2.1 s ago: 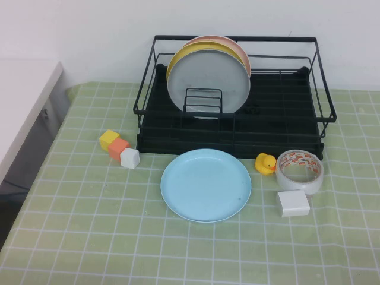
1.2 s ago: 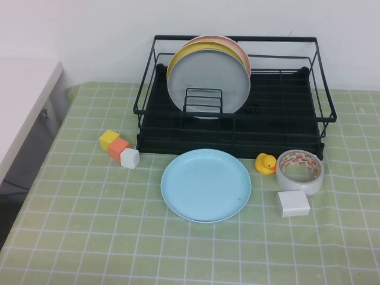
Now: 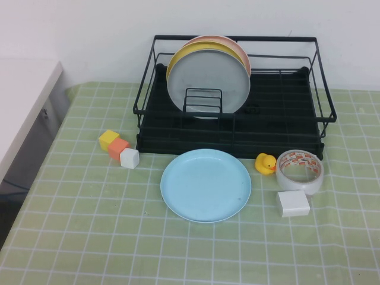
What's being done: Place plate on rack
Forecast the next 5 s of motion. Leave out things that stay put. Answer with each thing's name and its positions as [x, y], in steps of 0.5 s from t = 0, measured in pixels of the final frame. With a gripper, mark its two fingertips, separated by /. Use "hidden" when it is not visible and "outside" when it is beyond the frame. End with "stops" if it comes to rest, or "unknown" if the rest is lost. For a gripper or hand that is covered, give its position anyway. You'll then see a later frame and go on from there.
light blue plate: [206, 185] [206, 185] [206, 185] [206, 185] [206, 185] [204, 178] [201, 167] [198, 155] [198, 135] [198, 114] [195, 111]
robot's left gripper: outside outside [43, 207]/[45, 207] [115, 171]/[132, 169] [160, 178]/[176, 179] [170, 187]/[182, 187] [175, 188]/[175, 188] [168, 166]/[168, 166] [165, 125]/[165, 125] [141, 102]/[142, 102] [136, 100]/[136, 100]
robot's right gripper: outside outside outside outside outside outside outside outside outside [353, 126]/[365, 113] [247, 73]/[258, 58]

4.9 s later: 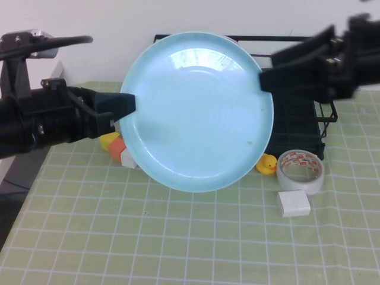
light blue plate: [197, 112] [189, 107] [192, 76] [197, 39] [199, 46] [199, 65] [201, 73] [206, 93] stops
robot's left gripper: [137, 102]/[137, 102] [128, 95]/[129, 95] [113, 92]/[134, 95] [75, 139]/[78, 138] [101, 235]/[101, 235] [100, 227]/[100, 227] [101, 227]/[101, 227] [89, 228]/[89, 228] [43, 248]/[43, 248] [40, 246]/[40, 246] [48, 257]/[48, 257]
robot's right gripper: [259, 78]/[269, 64] [212, 98]/[219, 90] [214, 78]/[217, 73] [226, 17]/[228, 10] [223, 45]/[226, 40] [220, 58]/[223, 53] [220, 64]/[230, 52] [234, 13]/[238, 7] outside outside outside

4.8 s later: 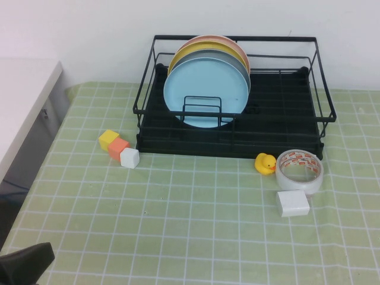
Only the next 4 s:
robot's left gripper: [45, 253]/[45, 253] [50, 260]/[50, 260] [50, 260]/[50, 260] [50, 260]/[50, 260] [50, 260]/[50, 260] [50, 260]/[50, 260] [73, 283]/[73, 283] outside outside

